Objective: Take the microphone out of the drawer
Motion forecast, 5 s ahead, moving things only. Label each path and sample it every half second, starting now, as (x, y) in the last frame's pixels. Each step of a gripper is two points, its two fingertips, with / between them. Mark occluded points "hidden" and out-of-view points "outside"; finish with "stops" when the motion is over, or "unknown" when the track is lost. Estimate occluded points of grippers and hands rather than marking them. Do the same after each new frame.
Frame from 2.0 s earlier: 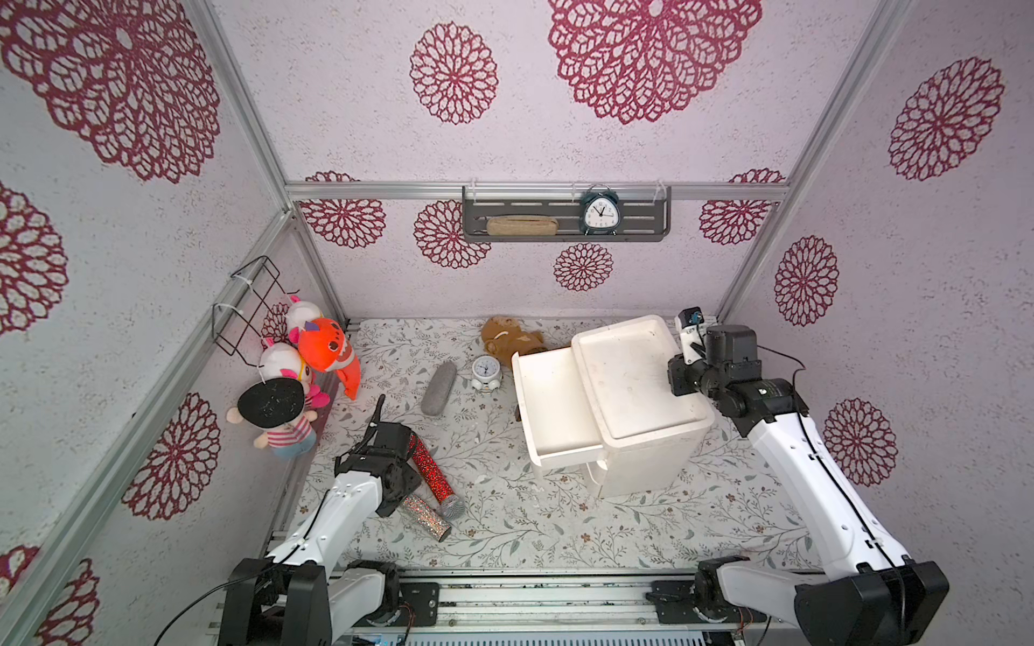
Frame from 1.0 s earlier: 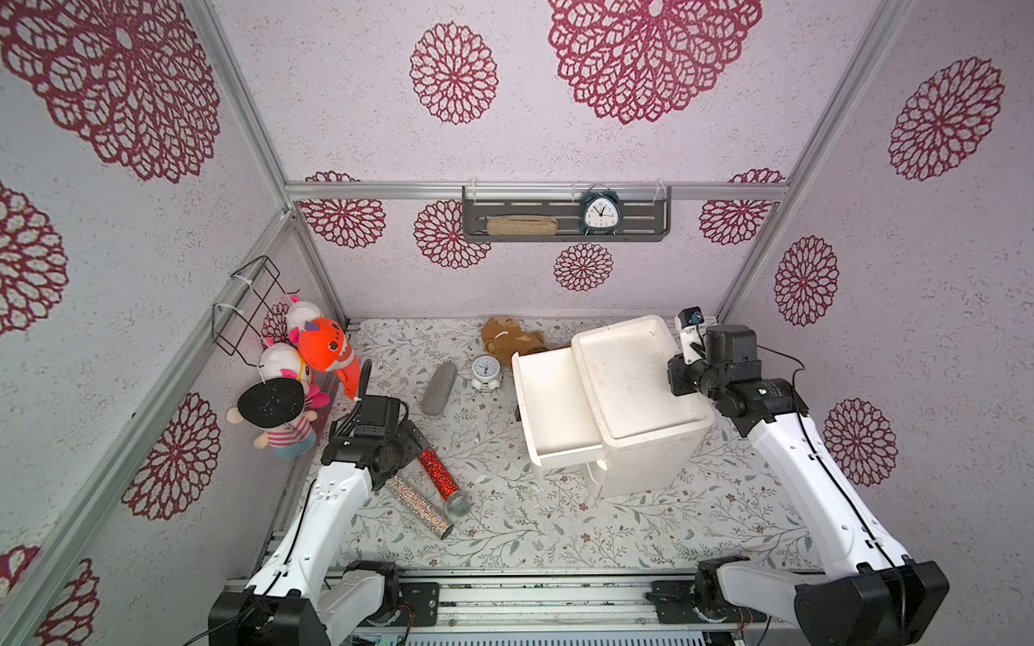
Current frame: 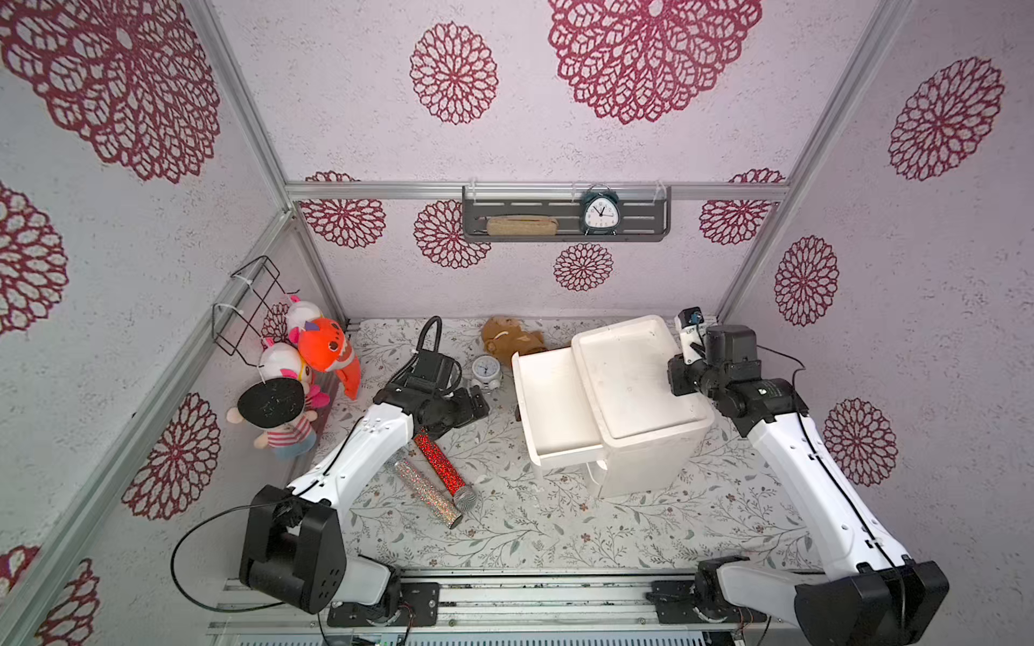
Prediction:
white drawer with brown handle: (570, 405) (575, 404) (587, 399) (592, 400) (599, 402) (609, 402) (624, 399) stops
robot's left gripper: (453, 425)/(489, 409) (486, 417)/(522, 405) (499, 406)/(535, 394) (500, 411)/(537, 401) (502, 425)/(541, 421) (513, 421)/(551, 418) (534, 415)/(571, 414) (548, 411)/(584, 410) (539, 426)/(574, 424) (532, 430)/(558, 422) (549, 414)/(564, 404)

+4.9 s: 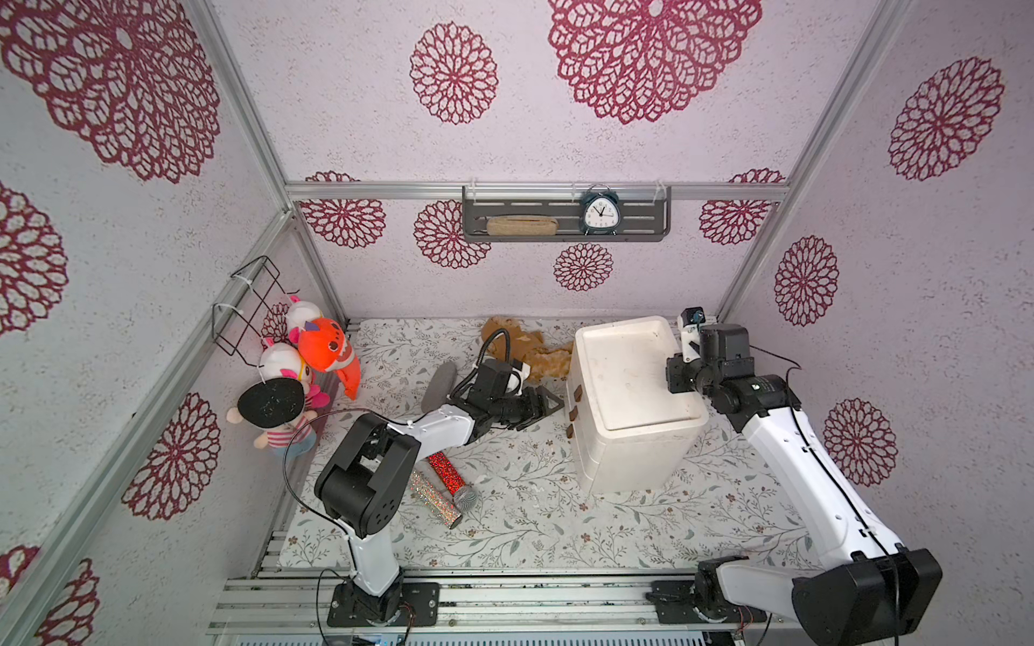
robot's left gripper: (545, 414)/(563, 404) (561, 414)/(572, 406) (565, 419)/(574, 411) (569, 412)/(576, 403) (572, 411)/(579, 401) (575, 414)/(581, 402) (580, 410)/(583, 399) (581, 406)/(583, 400) (581, 403)/(581, 401) (572, 410)/(573, 408) (559, 419)/(561, 417)

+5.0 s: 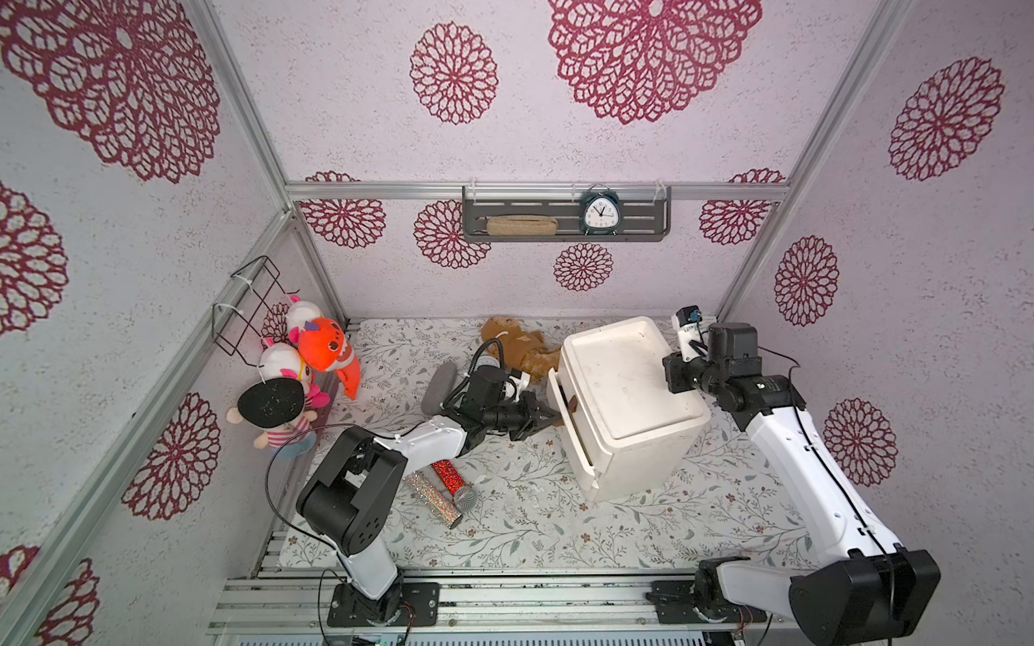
white drawer with brown handle: (609, 418) (591, 420) (574, 422) (570, 425) (574, 418) stops
robot's left gripper: (559, 419)/(561, 417) (543, 421)/(544, 420) (521, 427)/(523, 426) (517, 431)/(520, 429) (497, 431)/(525, 416) (505, 399)/(541, 388) (522, 397)/(558, 384) (538, 401)/(556, 392) (552, 406)/(566, 396) (555, 418)/(572, 410) (554, 424)/(570, 418)

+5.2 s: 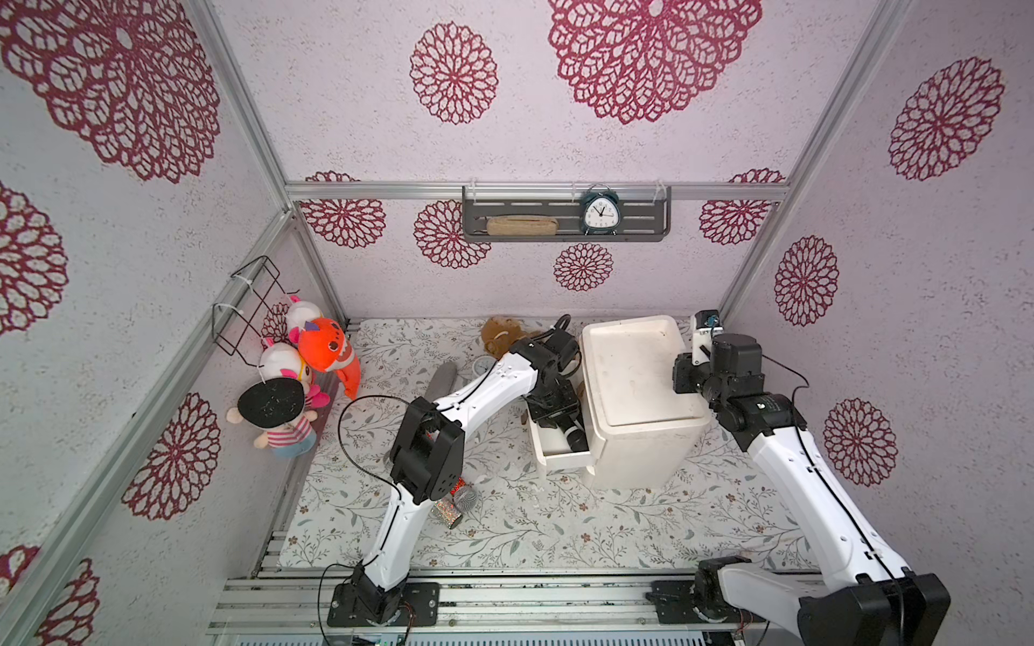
black microphone with white band: (564, 417) (565, 415) (566, 413) (559, 403) (530, 391) (499, 406) (489, 436) (488, 454) (480, 465) (474, 466) (468, 466)
robot's left gripper: (556, 427)/(574, 420) (558, 425)/(573, 418) (560, 419)/(574, 413) (560, 398)/(575, 393) (524, 378)/(538, 370) (491, 399)/(503, 391) (486, 434)/(499, 426) (486, 454)/(499, 446) (477, 466)/(490, 459) (467, 473)/(480, 465) (463, 472)/(476, 464)

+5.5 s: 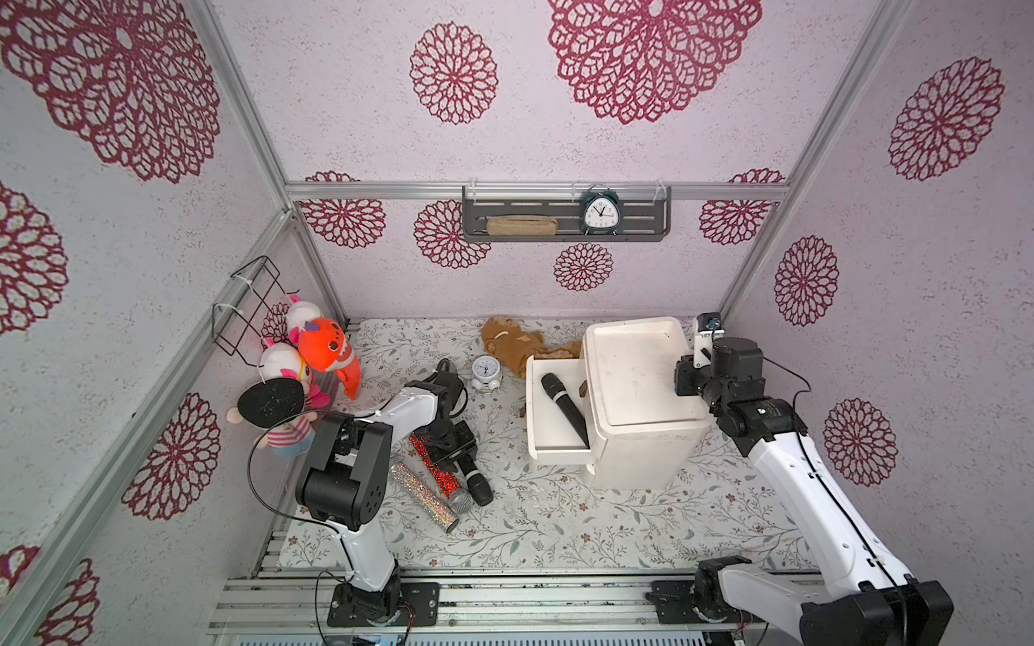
black microphone with white band: (462, 467) (468, 463) (476, 457) stops
robot's left gripper: (457, 470)/(474, 459) (449, 446)/(479, 428) (453, 411)/(488, 391) (488, 387)/(525, 371) (524, 392)/(563, 378) (542, 399)/(567, 385) (550, 401)/(573, 387) (559, 404)/(579, 391) (557, 406)/(579, 395) (552, 408)/(572, 401) (552, 407)/(567, 401)

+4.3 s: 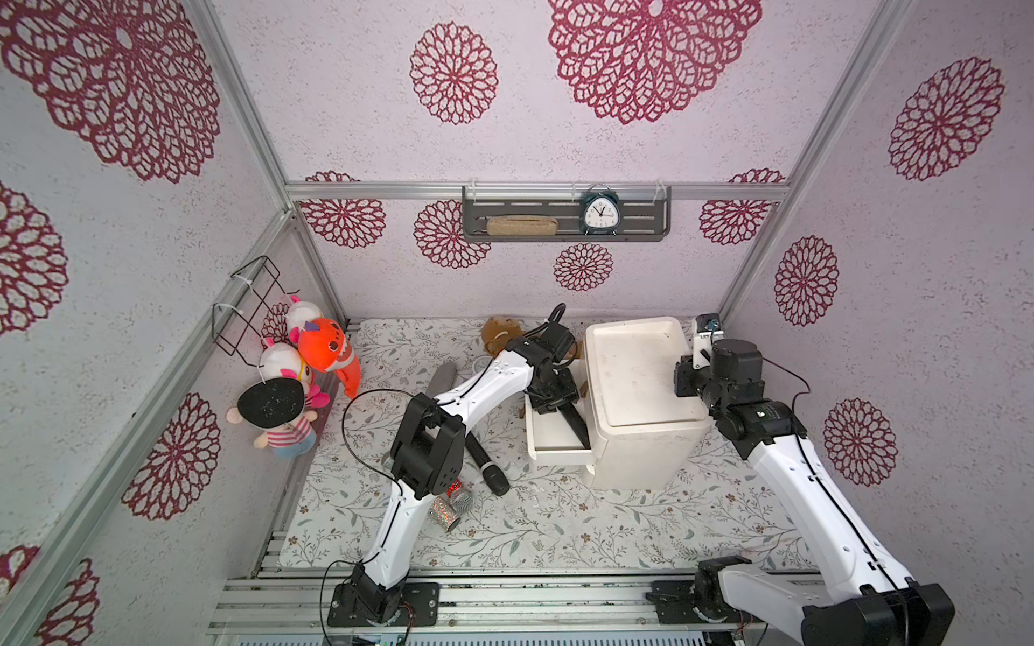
black microphone: (569, 410) (565, 412) (564, 410) (564, 409) (563, 405) (561, 397) (545, 387) (512, 406) (488, 428) (470, 450) (469, 457)
robot's left gripper: (554, 408)/(574, 400) (552, 407)/(568, 401) (554, 407)/(569, 401) (556, 403)/(570, 397) (556, 393)/(570, 387) (549, 376)/(563, 370) (534, 363)/(548, 356) (499, 384)/(512, 377) (472, 407)/(486, 398) (455, 430)/(468, 422) (452, 439)/(466, 431)

